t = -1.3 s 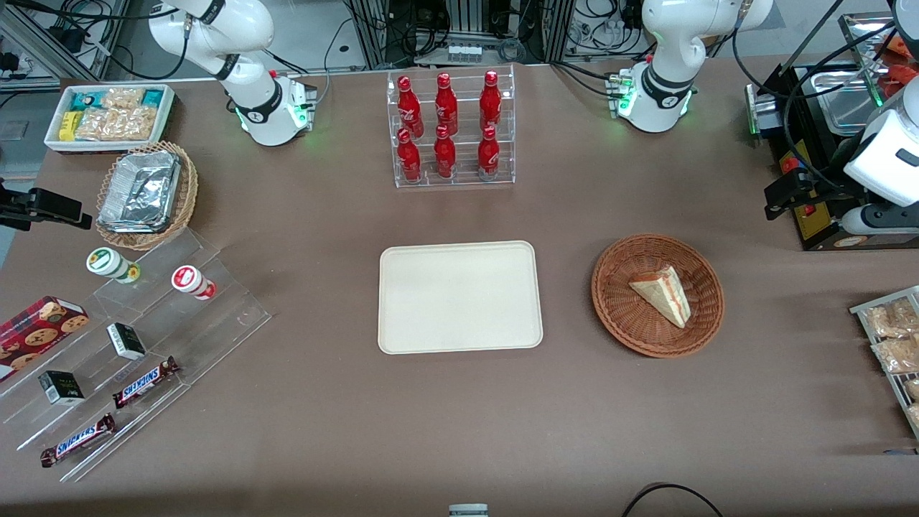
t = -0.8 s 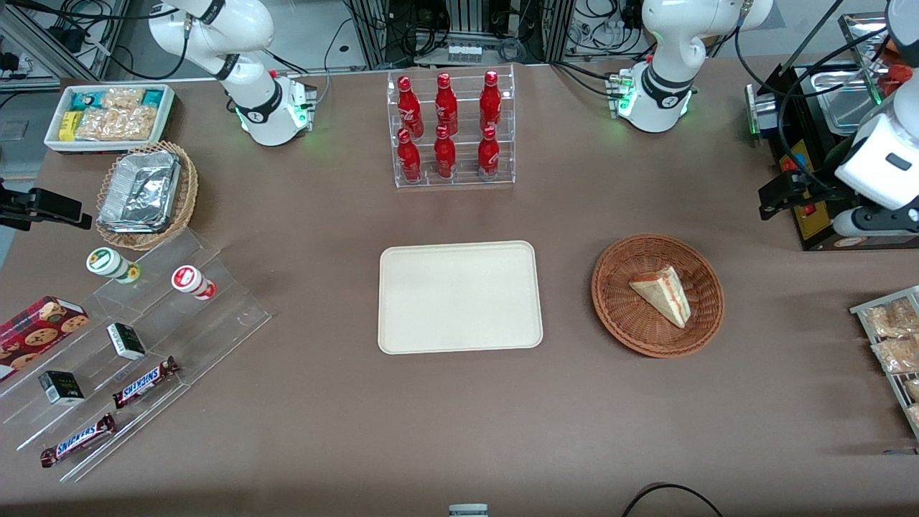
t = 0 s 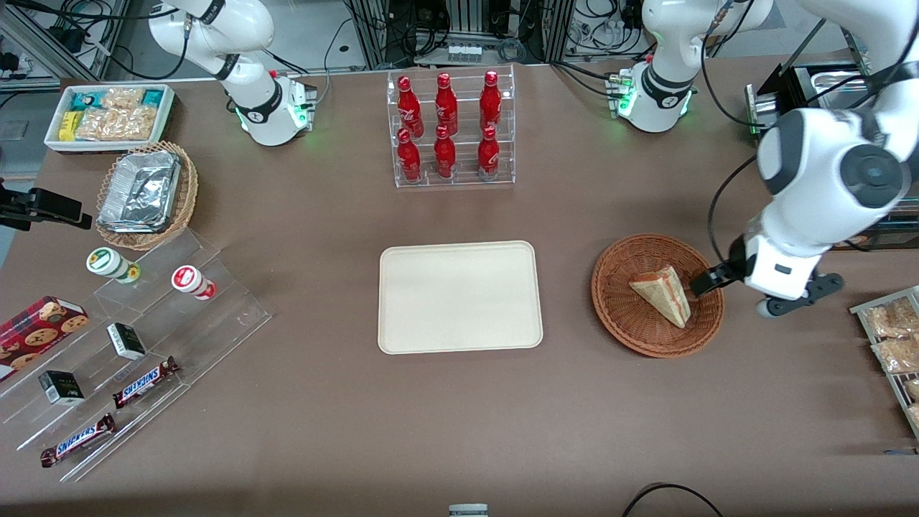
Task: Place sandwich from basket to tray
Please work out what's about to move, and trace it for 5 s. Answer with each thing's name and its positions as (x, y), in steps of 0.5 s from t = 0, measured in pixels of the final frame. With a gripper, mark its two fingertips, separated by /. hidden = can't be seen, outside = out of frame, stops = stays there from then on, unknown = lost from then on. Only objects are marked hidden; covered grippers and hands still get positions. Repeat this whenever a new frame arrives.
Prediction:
triangular sandwich: (663, 294) (663, 294) (663, 294) (663, 294) (663, 297) (676, 300) (612, 305) (510, 309) (465, 304) (460, 300) (461, 298)
gripper: (698, 292)/(739, 274) (670, 295)/(699, 270) (659, 293)/(686, 268) (652, 294)/(679, 270) (652, 292)/(665, 281) (674, 293)/(681, 287) (612, 285)/(619, 282) (488, 288)/(495, 287) (456, 286)/(462, 286) (458, 286)/(465, 286) (441, 281)/(469, 282)

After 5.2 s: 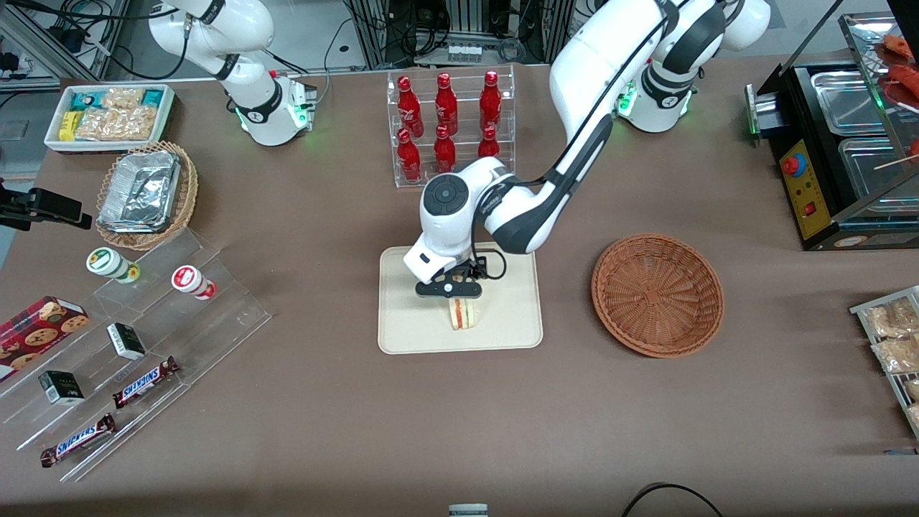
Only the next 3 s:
gripper: (434, 281)/(471, 282) (483, 290)/(530, 282) (604, 298)/(654, 279) (705, 260)/(762, 247) (755, 219)/(814, 212) (775, 214)/(834, 207) (776, 223)/(836, 221)

